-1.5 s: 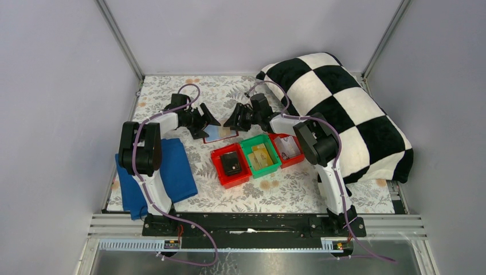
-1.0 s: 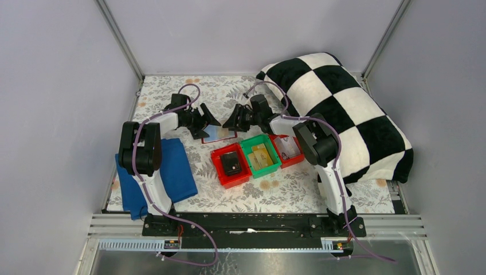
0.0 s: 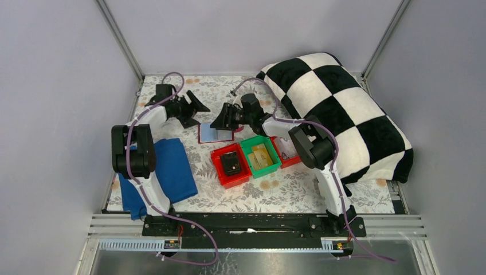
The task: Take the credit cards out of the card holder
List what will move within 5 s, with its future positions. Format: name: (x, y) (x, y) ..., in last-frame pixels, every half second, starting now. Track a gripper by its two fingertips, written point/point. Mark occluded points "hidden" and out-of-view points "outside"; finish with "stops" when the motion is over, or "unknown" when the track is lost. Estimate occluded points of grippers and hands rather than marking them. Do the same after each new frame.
robot's left gripper: (200, 122)/(209, 110) (190, 121)/(200, 108) (198, 126)/(208, 114) (202, 134)/(212, 122) (203, 134)/(213, 123) (203, 134)/(213, 123) (201, 132)/(211, 121) (201, 137)/(212, 125) stops
robot's right gripper: (210, 127)/(215, 128) (204, 129)/(209, 130) (219, 131)/(225, 133) (223, 127)/(230, 129) (224, 129)/(231, 131) (225, 129)/(232, 131) (224, 129)/(231, 131) (222, 130)/(229, 131) (223, 130)/(230, 131) (221, 129)/(228, 132) (219, 130)/(226, 132)

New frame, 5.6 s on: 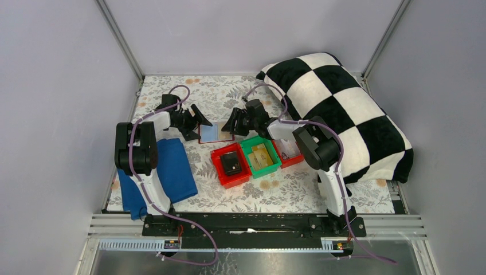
gold credit card: (224, 131) (224, 131) (224, 131) (224, 131) (224, 131) (224, 131) (224, 131) (223, 131) hidden hidden (211, 133)
robot's left gripper: (202, 137)/(212, 125) (202, 137)/(212, 125) (202, 137)/(213, 125) (202, 137)/(213, 125) (202, 137)/(213, 125) (202, 137)/(213, 125) (202, 137)/(213, 125) (202, 137)/(213, 125) (203, 137)/(213, 125) (192, 129)/(200, 116) (187, 121)/(195, 108)
robot's right gripper: (222, 130)/(230, 132) (223, 130)/(231, 132) (223, 130)/(231, 133) (220, 129)/(227, 131) (222, 129)/(229, 131) (223, 130)/(230, 132) (221, 131)/(229, 133) (218, 129)/(225, 131) (216, 128)/(223, 131) (210, 128)/(216, 130) (206, 131)/(212, 133)

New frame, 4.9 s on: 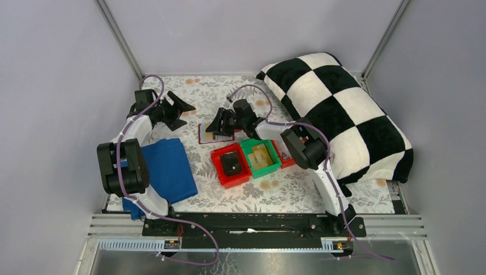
gold credit card: (211, 133) (210, 132) (210, 132) (210, 132) (211, 132) (212, 131) (216, 128) (225, 120) (241, 122) (259, 141) (260, 148)
robot's left gripper: (186, 121)/(194, 108) (200, 125)/(207, 115) (203, 134)/(209, 124) (203, 134)/(209, 125) (203, 134)/(210, 125) (204, 134)/(210, 124) (204, 134)/(210, 124) (201, 133)/(209, 121) (193, 115)/(203, 104) (188, 126)/(200, 116) (188, 128)/(202, 118)
robot's right gripper: (206, 131)/(212, 133) (213, 131)/(218, 133) (216, 131)/(219, 133) (215, 132)/(217, 134) (215, 133)/(216, 134) (215, 132)/(215, 132) (222, 129)/(222, 129) (229, 121)/(229, 121) (250, 116)/(250, 116) (264, 145)/(264, 145) (267, 153)/(267, 153)

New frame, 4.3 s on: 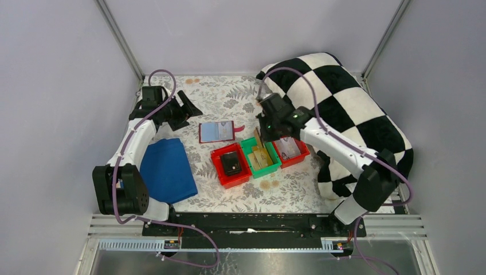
gold credit card: (259, 139) (259, 146) (260, 153) stops
robot's left gripper: (189, 123)/(201, 113) (188, 127)/(201, 117) (189, 131)/(202, 121) (200, 130)/(212, 120) (214, 133)/(223, 122) (216, 133)/(223, 125) (217, 135)/(223, 128) stops
robot's right gripper: (262, 139)/(262, 139) (267, 150)/(267, 150) (257, 157)/(263, 154) (244, 135)/(251, 133) (232, 124)/(235, 125) (230, 126)/(233, 127) stops

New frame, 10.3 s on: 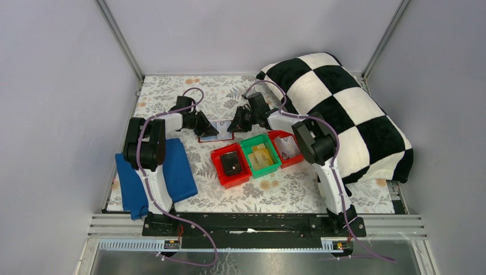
robot's right gripper: (228, 130)/(230, 131) (228, 130)/(229, 131) (228, 130)/(229, 131) (228, 130)/(230, 130) (228, 130)/(230, 130) (227, 131)/(229, 131) (228, 132)/(229, 132) (228, 132)/(229, 132) (227, 128)/(230, 128) (229, 129)/(232, 130) (232, 120)/(240, 121)

